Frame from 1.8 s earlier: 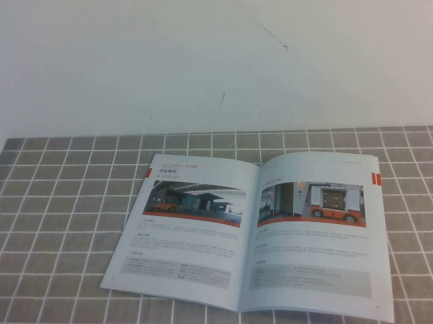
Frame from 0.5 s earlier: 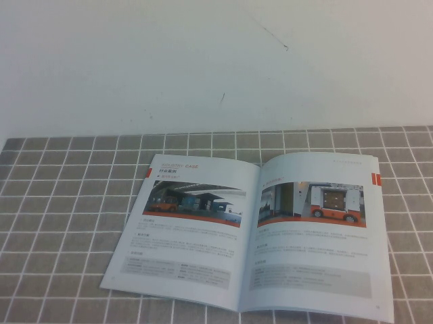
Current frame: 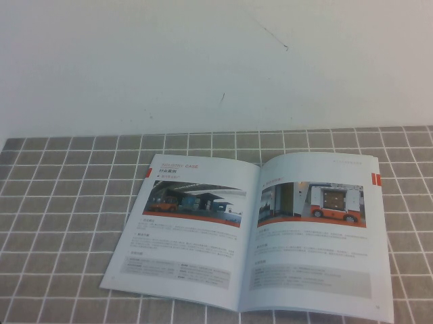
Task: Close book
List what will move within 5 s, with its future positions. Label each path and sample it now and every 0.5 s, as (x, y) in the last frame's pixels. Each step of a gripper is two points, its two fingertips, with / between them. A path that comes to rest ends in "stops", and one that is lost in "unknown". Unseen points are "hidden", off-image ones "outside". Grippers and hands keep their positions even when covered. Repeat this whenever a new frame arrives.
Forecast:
white printed book: (252, 233) (252, 233) (252, 233) (252, 233) (252, 233) (252, 233) (251, 235) (251, 236) (260, 235) (260, 229) (253, 229)
left gripper: outside outside outside outside outside (93, 192)/(95, 182) (120, 202)/(122, 194) (138, 199)/(141, 191) (159, 207)/(163, 195) (184, 192)/(187, 180) (170, 176)/(173, 168)
right gripper: outside outside outside outside outside (342, 199)/(336, 189) (324, 230)/(317, 221) (317, 246)/(310, 237) stops

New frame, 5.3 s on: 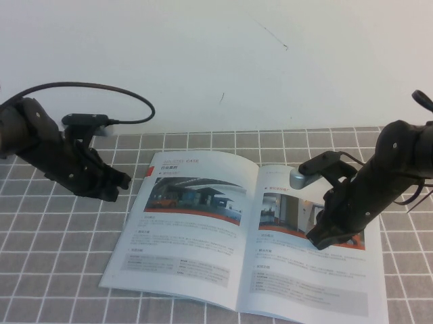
white printed book: (250, 236) (250, 236) (251, 235) (253, 234) (250, 236) (251, 235) (260, 232) (279, 225) (297, 225) (308, 232) (313, 242)
left gripper: (127, 187)/(130, 179) (138, 196)/(142, 188) (159, 203)/(163, 194) (183, 209)/(187, 198) (149, 195)/(153, 187) (149, 205)/(152, 197) (169, 197)/(173, 189) (205, 181)/(207, 173) (235, 187)/(237, 179) (237, 187)/(238, 179) (221, 184)/(224, 176)
right gripper: (316, 248)/(308, 238) (316, 247)/(308, 236) (316, 247)/(308, 236) (316, 247)/(308, 236) (316, 247)/(308, 236) (316, 247)/(308, 236) (315, 247)/(307, 236) (311, 244)/(304, 233) (313, 239)/(308, 228) (350, 227)/(343, 219) (335, 224)/(328, 215)

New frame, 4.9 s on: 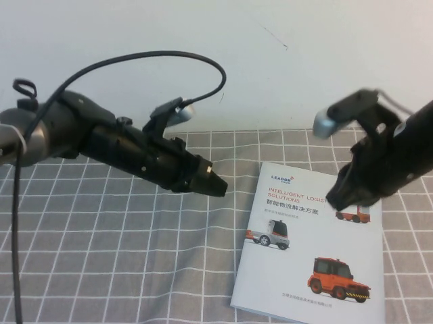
left gripper: (223, 194)/(226, 186) (199, 148)/(203, 139) (133, 120)/(139, 109) outside outside outside outside outside outside outside outside
right gripper: (336, 208)/(328, 198) (351, 258)/(344, 244) (423, 197)/(414, 167) outside outside outside outside outside outside outside outside

